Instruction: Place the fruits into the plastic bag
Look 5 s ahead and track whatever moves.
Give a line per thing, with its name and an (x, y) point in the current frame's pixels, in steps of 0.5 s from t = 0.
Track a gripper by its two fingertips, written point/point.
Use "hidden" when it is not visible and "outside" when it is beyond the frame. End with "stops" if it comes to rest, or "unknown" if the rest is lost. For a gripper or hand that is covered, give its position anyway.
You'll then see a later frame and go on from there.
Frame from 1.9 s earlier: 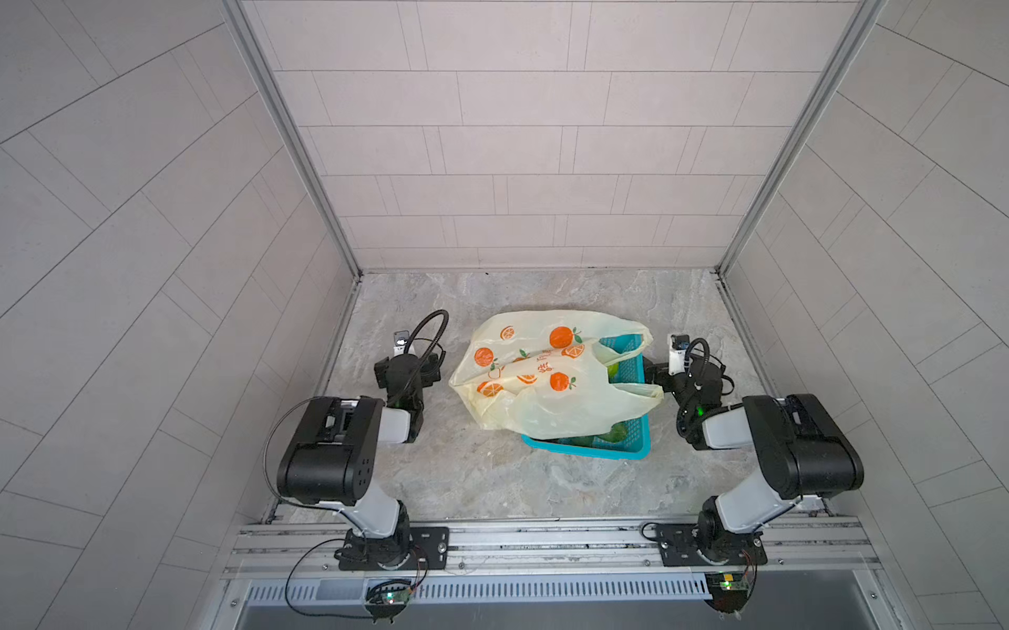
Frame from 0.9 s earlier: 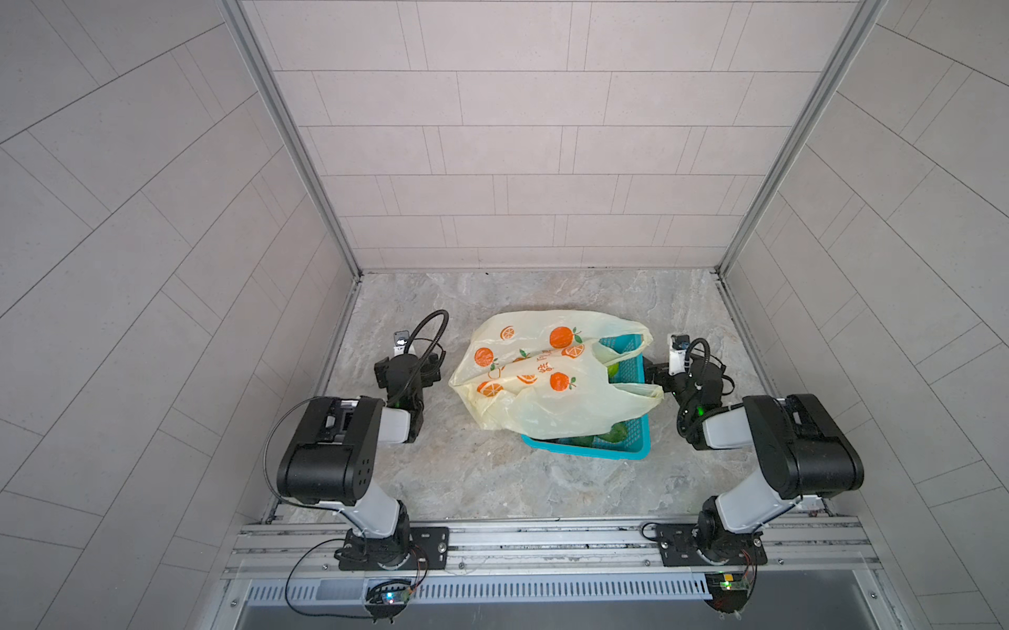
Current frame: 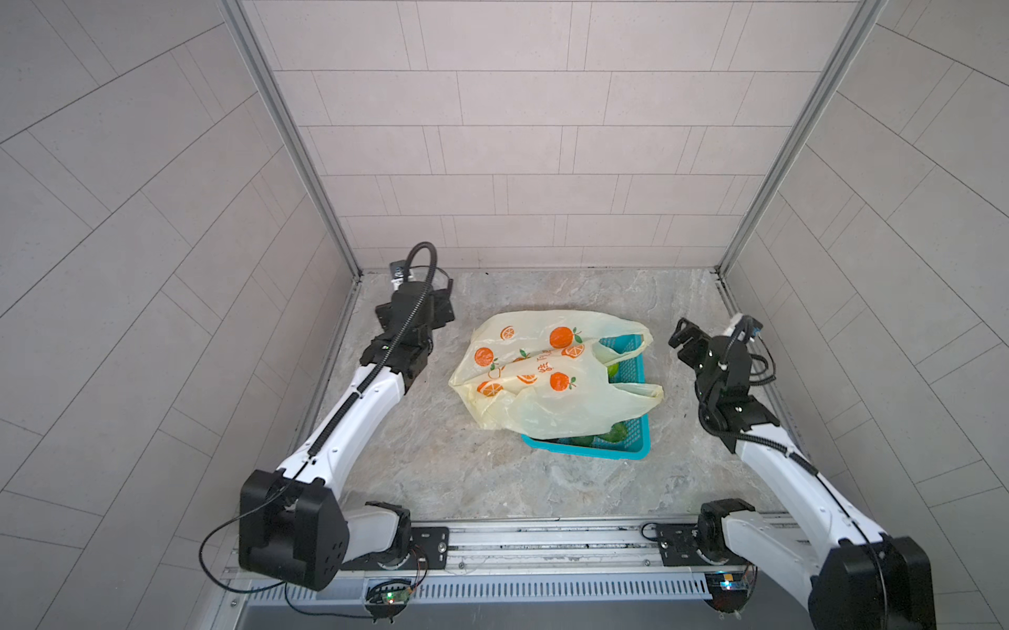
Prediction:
cream plastic bag with orange print: (547, 375) (547, 375) (547, 375) (545, 371) (534, 358) (523, 352) (513, 351) (501, 351) stops
left gripper: (385, 309)/(448, 293) (626, 353)/(610, 389) (612, 376)/(605, 394) (575, 360)/(569, 372) (540, 341)/(539, 348) (514, 331)/(516, 336) (495, 328)/(496, 333) (481, 324)/(482, 329) stops
right gripper: (670, 343)/(683, 321) (661, 331)/(667, 309) (651, 356)/(659, 332) (642, 354)/(647, 329) (604, 366)/(603, 342) (587, 376)/(581, 352) (581, 389)/(578, 367) (579, 408)/(583, 383) (566, 432)/(587, 409) (568, 433)/(588, 419) (570, 423)/(587, 407)

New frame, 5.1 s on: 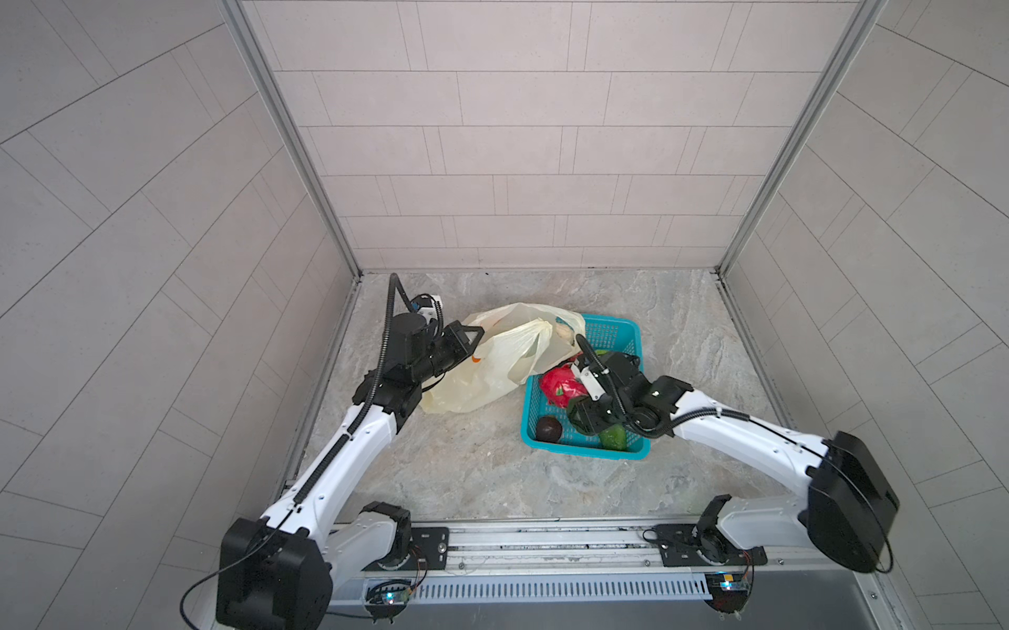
cream plastic bag with orange print: (497, 356) (502, 353) (512, 354) (512, 362) (509, 369) (508, 373) (506, 382) (509, 388) (508, 392) (506, 393) (500, 395)
dark green avocado: (580, 414) (568, 370) (567, 332) (550, 327) (541, 329) (553, 326) (548, 326) (547, 321) (539, 339) (531, 362) (527, 376)
left gripper: (482, 328)/(484, 332) (488, 326)/(489, 331) (505, 336)/(507, 341) (512, 342)/(514, 346) (513, 343)/(515, 348) (511, 345)/(513, 349) (516, 356)/(517, 362) (520, 373)/(520, 378) (517, 379)/(517, 383) (511, 382)/(512, 387) (504, 383)/(505, 387)
right gripper: (571, 421)/(587, 405) (559, 376)/(573, 360) (559, 335)/(572, 324) (544, 335)/(555, 320) (534, 339)/(545, 322) (545, 333)/(549, 317) (537, 332)/(544, 315) (534, 327)/(544, 310) (528, 347)/(537, 328) (522, 373)/(530, 352) (523, 388)/(530, 365)

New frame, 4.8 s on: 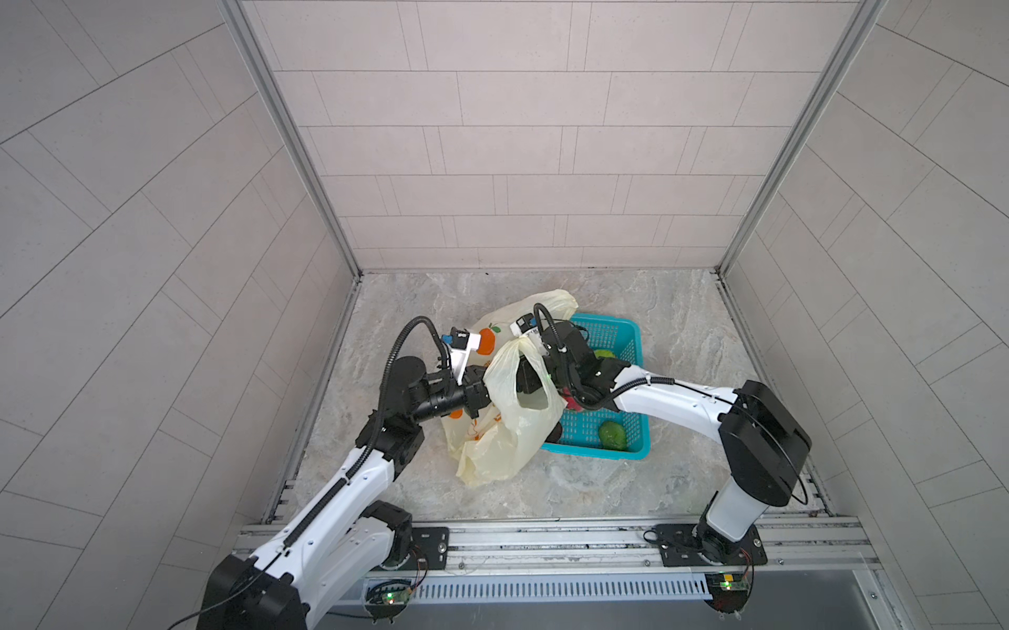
cream plastic bag with orange print: (504, 394) (493, 397) (482, 400) (479, 398) (481, 400) (489, 404) (500, 408) stops
left gripper: (508, 384)/(509, 389) (498, 380)/(500, 385) (488, 375)/(490, 380) (484, 373)/(486, 378) (483, 374)/(486, 380) (470, 363)/(487, 374) (449, 343)/(490, 362) (483, 361)/(511, 375) (505, 355)/(526, 370) (547, 368)/(543, 406) (562, 393)/(550, 428)
right gripper: (519, 389)/(527, 367) (530, 386)/(534, 362) (540, 381)/(541, 357) (562, 357)/(556, 336) (559, 341)/(553, 324) (561, 334)/(555, 318) (582, 326)/(572, 307) (586, 385)/(580, 365) (563, 421)/(575, 398) (559, 429)/(574, 407) (587, 413)/(589, 395)

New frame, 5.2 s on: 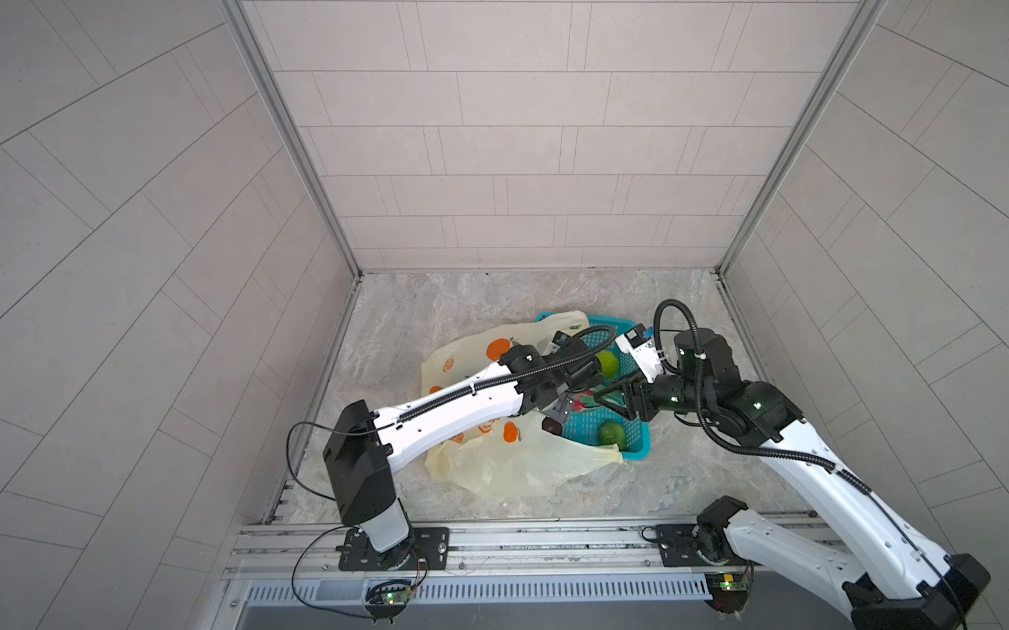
cream plastic bag with orange print: (497, 413) (496, 411) (501, 402) (500, 409) (497, 415) (498, 406) (504, 372) stops
left gripper: (561, 402)/(550, 432) (540, 412)/(536, 420) (510, 383)/(511, 389) (496, 393)/(497, 399) (494, 395)/(497, 400) (489, 389)/(492, 394) (471, 370)/(474, 375) stops
right gripper: (601, 405)/(596, 389) (600, 404)/(594, 389) (596, 394)/(588, 376) (553, 394)/(547, 375) (530, 394)/(528, 376) (532, 383)/(529, 367) (545, 353)/(537, 340) (571, 377)/(561, 355) (597, 379)/(592, 356) (591, 369)/(608, 354) (587, 367)/(612, 356)

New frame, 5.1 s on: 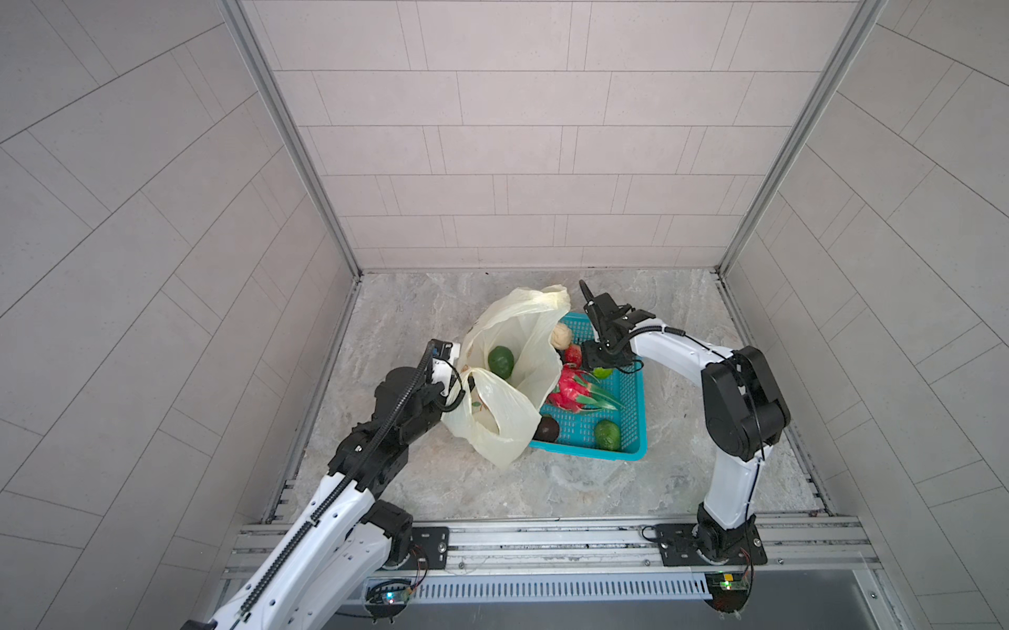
bright green round fruit: (601, 364) (584, 354) (536, 343) (501, 369) (496, 391) (498, 411) stops
right gripper: (587, 367)/(613, 358) (574, 362)/(596, 343) (527, 356)/(553, 329) (493, 378)/(517, 357) (491, 399)/(512, 380) (500, 396)/(522, 373) (546, 383)/(557, 359) (597, 368)/(596, 345) (560, 345)/(564, 323) stops

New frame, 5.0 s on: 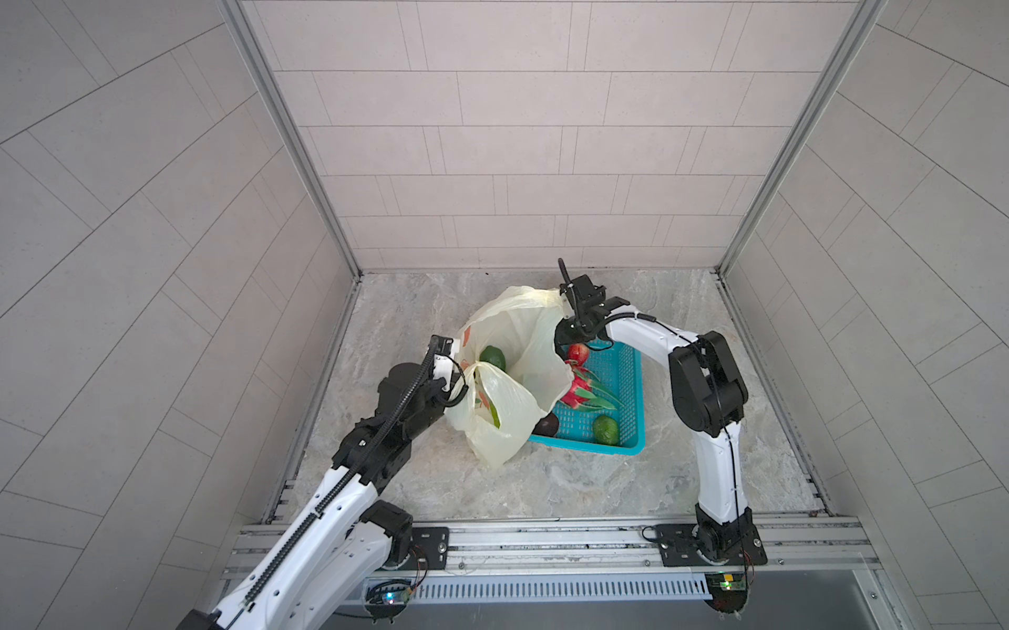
beige pear: hidden (599, 318) (604, 362) (522, 354) (508, 383) hidden hidden hidden hidden hidden hidden
right gripper: (558, 351)/(561, 329) (585, 331)/(604, 313) (582, 375)/(610, 356) (508, 372)/(533, 351) (497, 397)/(520, 378) (489, 408)/(522, 382) (536, 389)/(550, 367) (595, 383)/(588, 356) (595, 379)/(596, 355) (568, 353)/(584, 340) (569, 354)/(587, 346)

